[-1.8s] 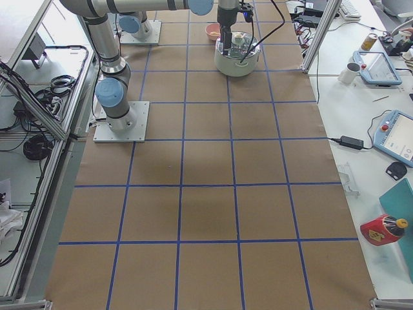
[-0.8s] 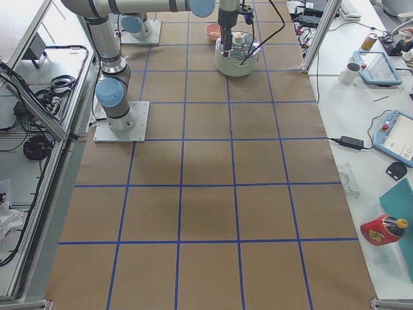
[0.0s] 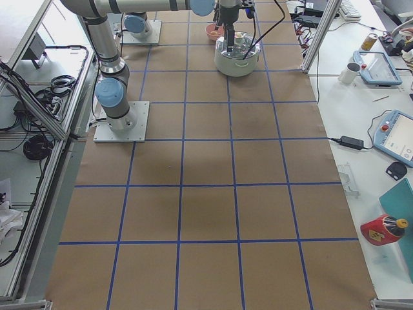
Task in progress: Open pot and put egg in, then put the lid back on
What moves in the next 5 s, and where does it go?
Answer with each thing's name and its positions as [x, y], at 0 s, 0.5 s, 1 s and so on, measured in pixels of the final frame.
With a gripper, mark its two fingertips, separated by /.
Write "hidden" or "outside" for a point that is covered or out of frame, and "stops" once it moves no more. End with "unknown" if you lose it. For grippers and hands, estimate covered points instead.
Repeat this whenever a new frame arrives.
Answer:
glass pot lid: [237, 45] [237, 45] [237, 45] [237, 45] [237, 45] [237, 45] [237, 45] [239, 46] [243, 47] [243, 53] [237, 63]
brown egg: [214, 33] [214, 33] [214, 33] [214, 33] [214, 33] [216, 29] [218, 25] [221, 21] [224, 19] [226, 18] hidden
robot's left gripper: [214, 21]/[216, 29] [215, 28]/[216, 36] [214, 29]/[216, 37] [214, 31]/[215, 38] [214, 32]/[215, 38] [215, 33]/[216, 37] [218, 26]/[218, 30] [223, 12]/[223, 16] [223, 10]/[224, 13] [232, 23]/[234, 27] [239, 40]/[241, 44]
robot's right gripper: [227, 41]/[230, 53] [240, 29]/[242, 40] [246, 29]/[246, 41] [242, 33]/[243, 44] [239, 33]/[240, 44] [238, 35]/[239, 44] [237, 36]/[238, 43] [239, 34]/[240, 40] [244, 32]/[246, 38] [241, 45]/[243, 51] [237, 52]/[240, 59]

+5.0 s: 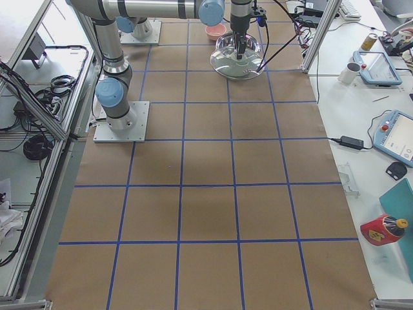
glass pot lid: [237, 63] [237, 63] [236, 63] [235, 64] [235, 64] [237, 61] [240, 58] [239, 53] [238, 46] [236, 41] [236, 42]
robot's left gripper: [239, 40]/[241, 44] [236, 51]/[239, 54] [235, 53]/[238, 57] [235, 52]/[239, 57] [232, 37]/[238, 44] [222, 12]/[224, 19] outside/[219, 7] outside outside stops
robot's right gripper: [237, 52]/[240, 59] [236, 53]/[238, 60] [236, 53]/[238, 60] [236, 53]/[237, 60] [235, 54]/[237, 61] [235, 55]/[237, 61] [239, 50]/[241, 57] [242, 39]/[243, 45] [238, 34]/[238, 40] [236, 33]/[236, 39] [235, 35]/[235, 41]

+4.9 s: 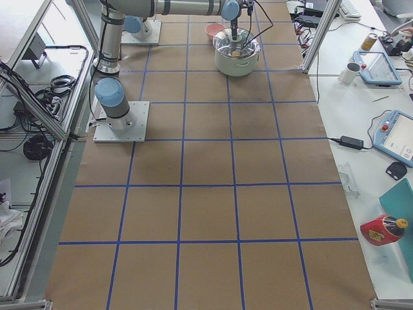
robot's right gripper: [235, 35]/[235, 41] [235, 36]/[235, 42] [236, 36]/[236, 42] [236, 36]/[236, 42] [237, 37]/[237, 43] [237, 36]/[237, 42] [237, 36]/[237, 42] [237, 35]/[237, 42] [235, 28]/[235, 40] [236, 26]/[235, 38] [239, 40]/[238, 53]

